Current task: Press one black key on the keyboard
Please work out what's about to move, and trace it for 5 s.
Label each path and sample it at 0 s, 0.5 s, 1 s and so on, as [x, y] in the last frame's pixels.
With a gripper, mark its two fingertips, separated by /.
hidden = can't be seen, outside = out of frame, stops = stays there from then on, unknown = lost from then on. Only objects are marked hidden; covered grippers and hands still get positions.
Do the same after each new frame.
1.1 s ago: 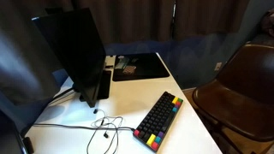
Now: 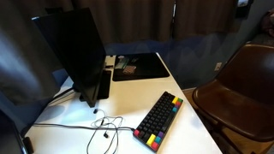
gripper: [241, 20]/[238, 19] [198, 61]/[197, 67] [199, 57]/[197, 63] [181, 69]/[176, 77] [168, 84]/[162, 94] [166, 88]/[160, 98] [166, 92]/[161, 103] [158, 102]/[153, 111] [151, 110]/[150, 112] [149, 111]/[149, 111] [149, 112]/[149, 112]

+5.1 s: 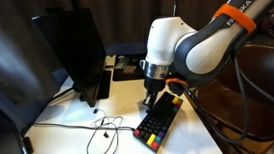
gripper: [149, 112]/[149, 112] [148, 113]/[148, 113] [148, 113]/[147, 114] [147, 113]/[147, 114] [147, 113]/[147, 113] [146, 111]/[146, 111] [147, 104]/[143, 111] [153, 90]/[147, 102] [164, 77]/[159, 88] [172, 66]/[168, 75] [180, 58]/[180, 64]

